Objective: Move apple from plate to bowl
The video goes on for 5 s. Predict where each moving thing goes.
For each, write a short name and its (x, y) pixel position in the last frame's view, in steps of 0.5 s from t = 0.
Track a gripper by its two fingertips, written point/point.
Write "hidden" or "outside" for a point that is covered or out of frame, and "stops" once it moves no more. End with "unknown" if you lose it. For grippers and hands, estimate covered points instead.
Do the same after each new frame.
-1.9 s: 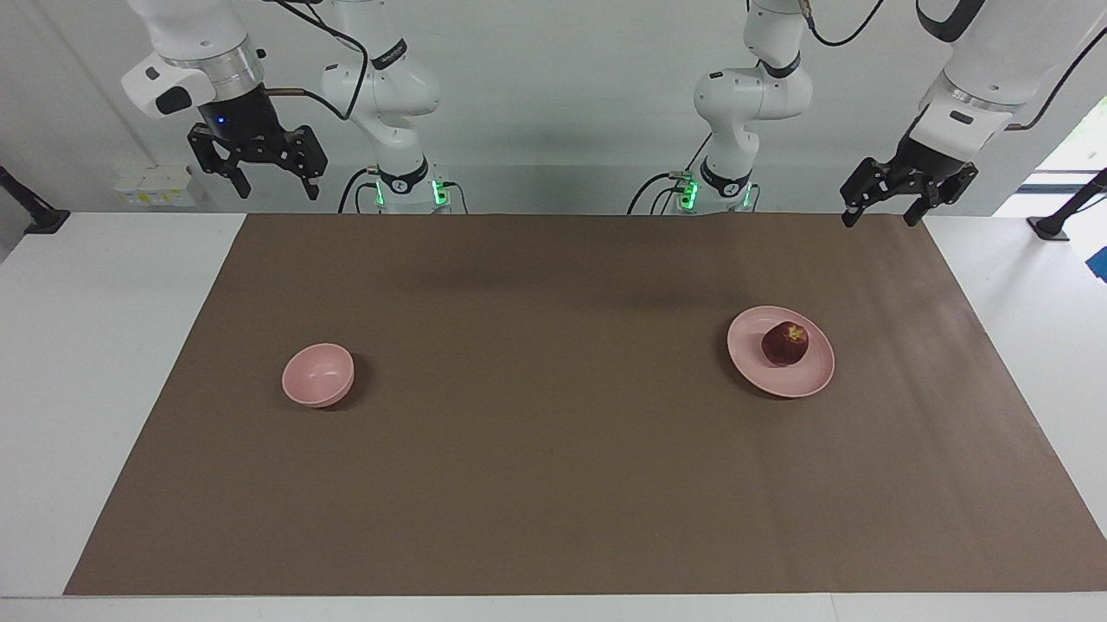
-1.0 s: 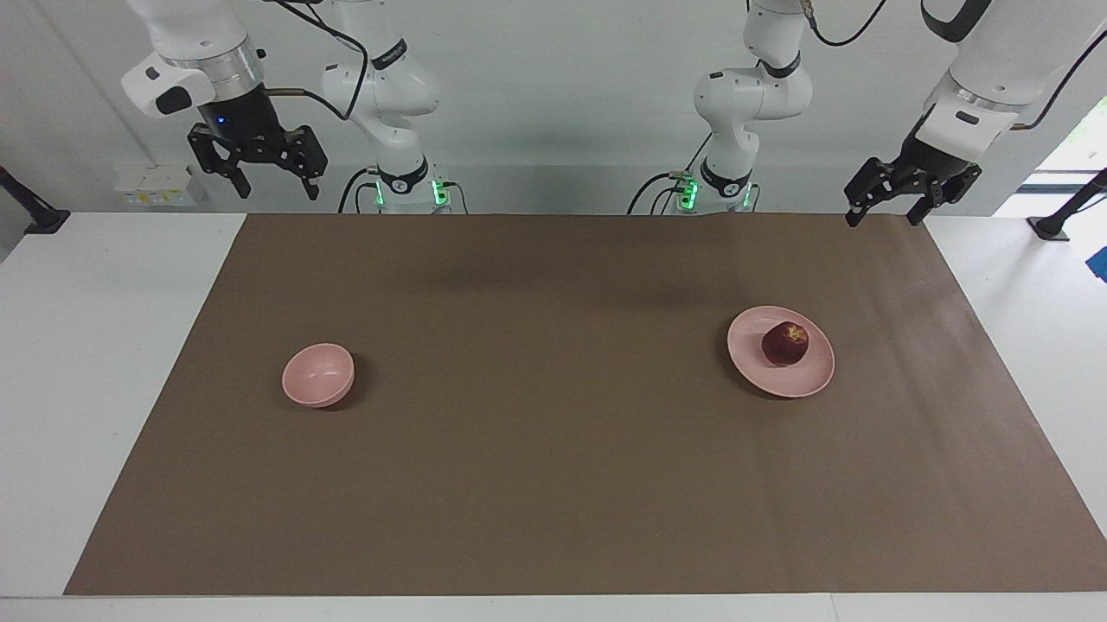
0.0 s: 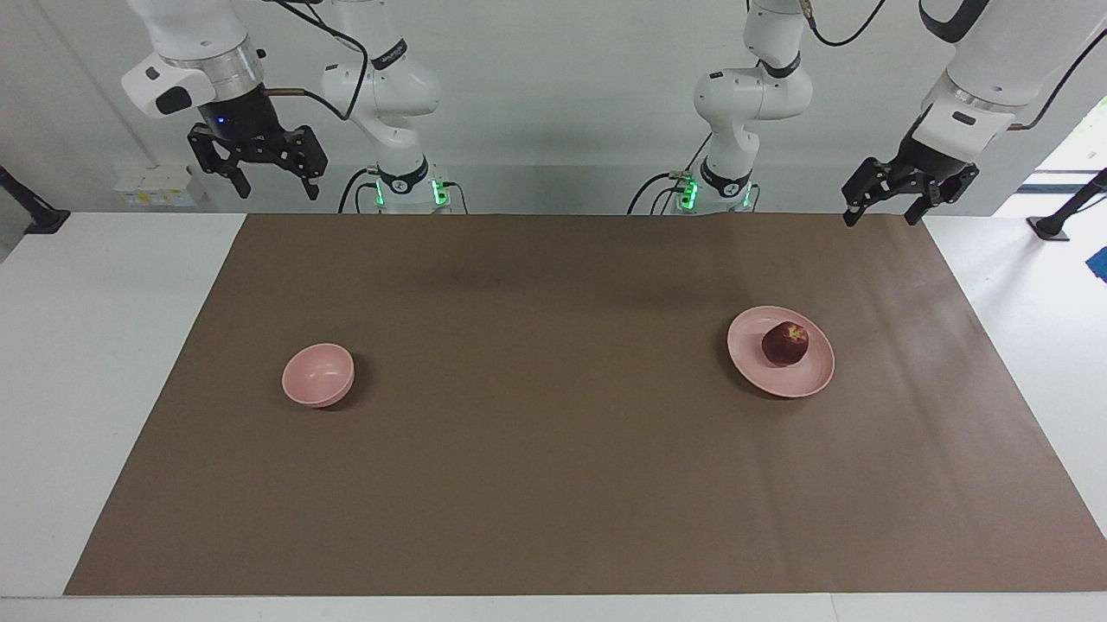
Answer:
robot's left gripper: (851, 221)/(909, 220) (842, 229)/(898, 227) (825, 266)/(877, 264) (809, 297)/(858, 294) (788, 330)/(834, 329) (774, 344)/(820, 345) (764, 346)/(809, 347) (764, 345)/(808, 346) (767, 344)/(804, 346) (769, 336)/(805, 337) (764, 346)/(798, 337)

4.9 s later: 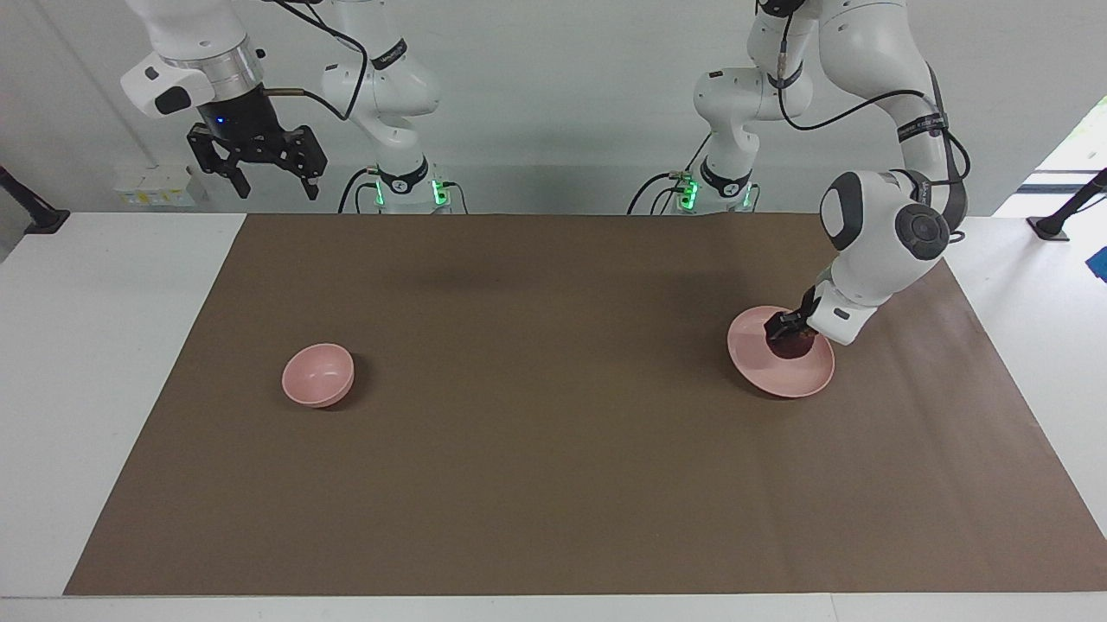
dark red apple: (791, 337) (757, 325) (706, 297) (647, 272) (605, 262) (573, 250) (556, 225) (565, 218) (541, 198) (522, 190) (513, 189)
robot's left gripper: (771, 342)/(806, 336) (747, 347)/(769, 328) (706, 307)/(718, 279) (633, 277)/(645, 244) (603, 290)/(610, 257) (562, 263)/(572, 230) (546, 239)/(558, 203) (568, 238)/(576, 199) (532, 206)/(544, 169) (514, 206)/(524, 167) (505, 206)/(514, 167)
robot's right gripper: (249, 194)/(312, 196) (262, 190)/(324, 188) (328, 203)/(380, 188) (398, 217)/(434, 192) (451, 217)/(477, 191) (490, 223)/(517, 199) (491, 225)/(518, 201) (501, 216)/(521, 192) (502, 216)/(520, 193) (506, 213)/(525, 190) (507, 209)/(526, 185)

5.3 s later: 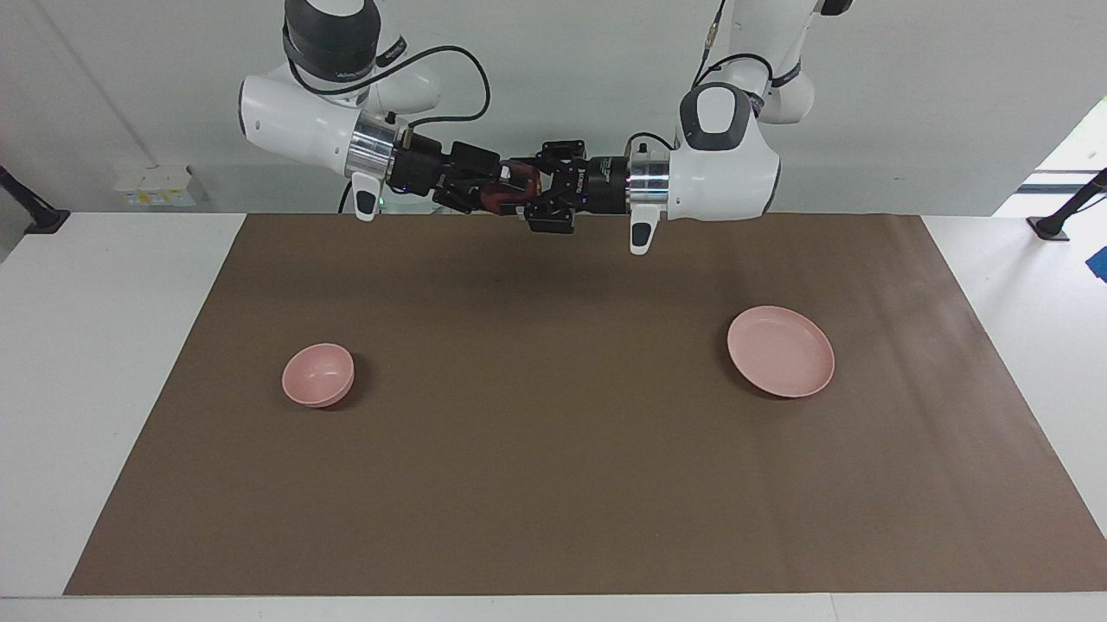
dark red apple: (509, 188) (509, 188) (508, 193) (478, 224) (405, 297) (338, 350) (310, 364) (309, 369) stops
robot's left gripper: (501, 205)/(511, 166) (503, 206)/(512, 167) (525, 222)/(539, 182) (581, 267)/(592, 230) (659, 299)/(672, 268) (699, 304)/(725, 281) (741, 300)/(784, 288) (786, 298)/(837, 292) (826, 264)/(882, 263) (828, 255)/(885, 254) (834, 254)/(891, 253)
robot's right gripper: (508, 209)/(526, 187) (510, 209)/(526, 190) (510, 210)/(526, 192) (473, 237)/(500, 224) (386, 313)/(425, 305) (322, 372)/(369, 364) (284, 381)/(332, 373) (286, 384)/(332, 376) (292, 385)/(337, 376) stops

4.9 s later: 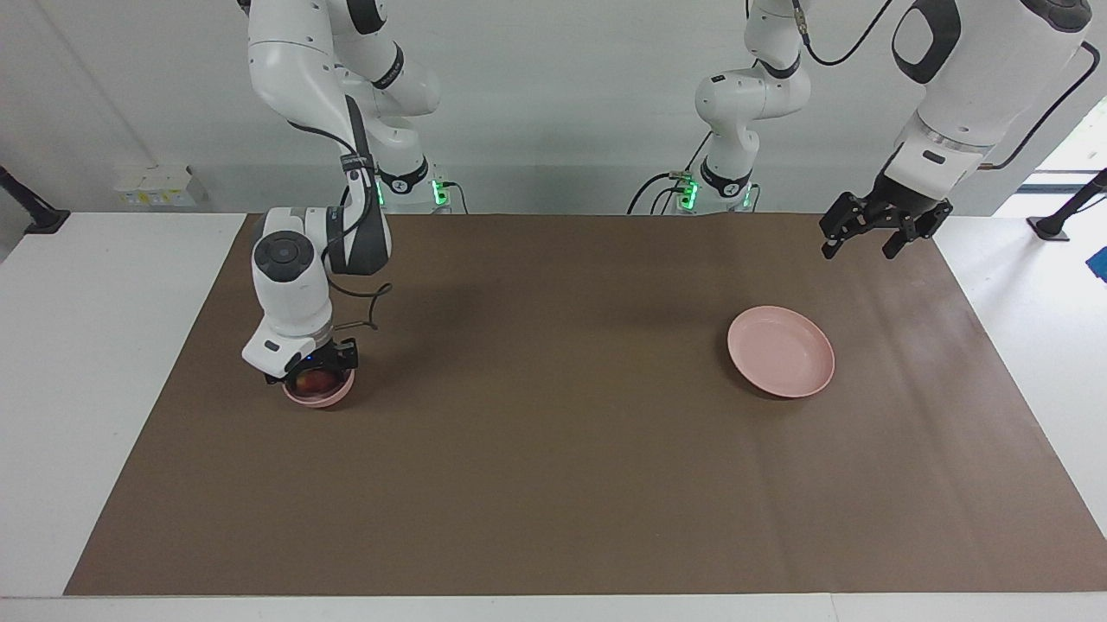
robot's left gripper: (830, 254)/(886, 254) (859, 252)/(914, 249) (865, 248)/(919, 246) (868, 243)/(925, 243) (868, 241)/(924, 241) (872, 247)/(930, 247) (879, 241)/(938, 241) (882, 232)/(945, 236) stops
robot's right gripper: (295, 387)/(339, 379) (290, 387)/(343, 377) (287, 366)/(343, 358) (276, 290)/(337, 284) (324, 250)/(383, 247) (356, 224)/(414, 223) (265, 187)/(329, 183) (262, 195)/(325, 189) (253, 196)/(318, 189) stops

